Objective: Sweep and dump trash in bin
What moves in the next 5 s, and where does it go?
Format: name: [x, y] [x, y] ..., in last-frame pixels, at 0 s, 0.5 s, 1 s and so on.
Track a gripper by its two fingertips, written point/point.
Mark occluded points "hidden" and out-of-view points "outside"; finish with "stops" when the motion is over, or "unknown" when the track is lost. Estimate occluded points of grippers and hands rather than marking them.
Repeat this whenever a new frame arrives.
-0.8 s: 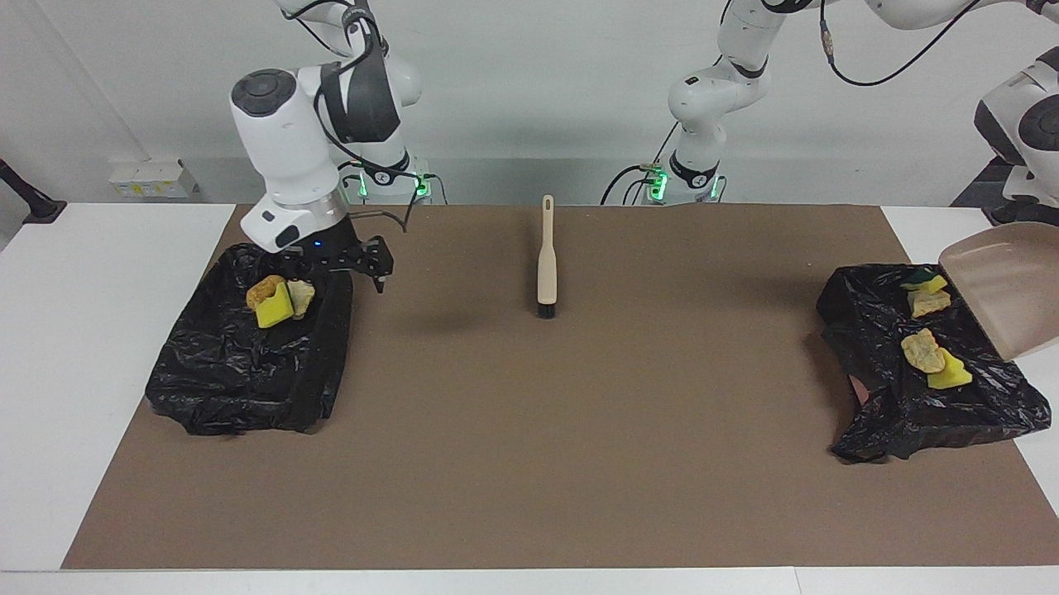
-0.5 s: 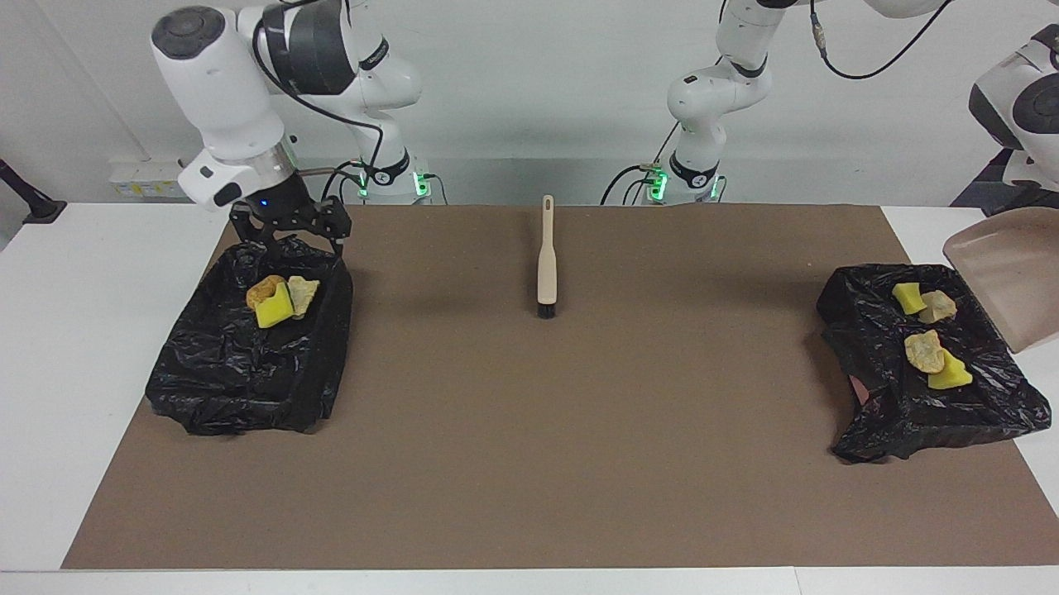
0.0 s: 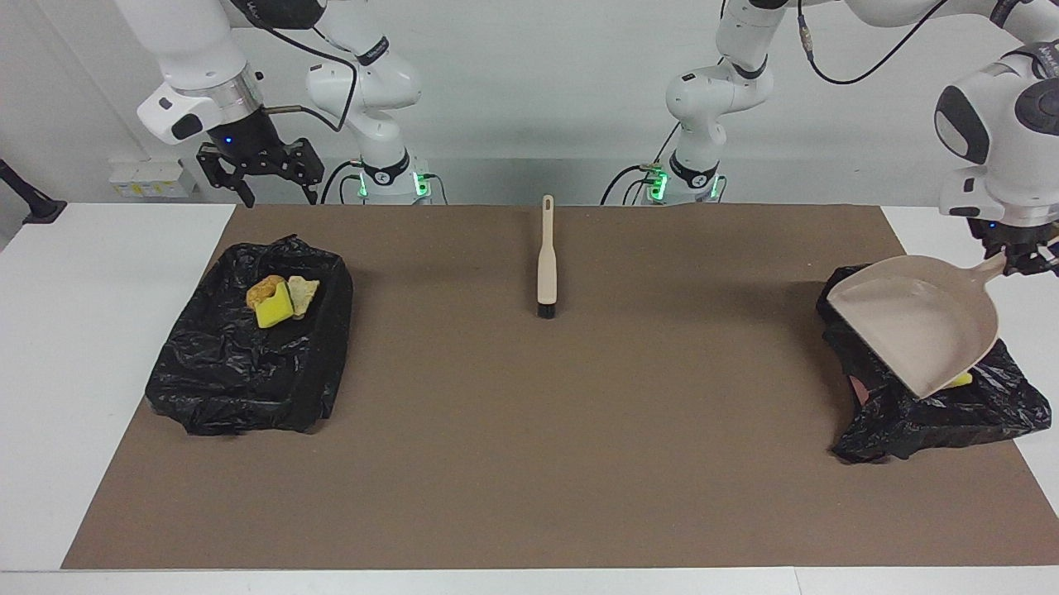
beige dustpan: [922, 319] [800, 368] [671, 399] [595, 405] [569, 414] stops
robot's left gripper: [1000, 255]/[1016, 268] [839, 296]/[856, 305] [679, 326]/[695, 330] [586, 334]/[602, 336] [549, 347]/[565, 346] [539, 347]/[573, 346] [599, 327]/[647, 325] [735, 266]/[791, 270] [814, 193]/[877, 199] stops

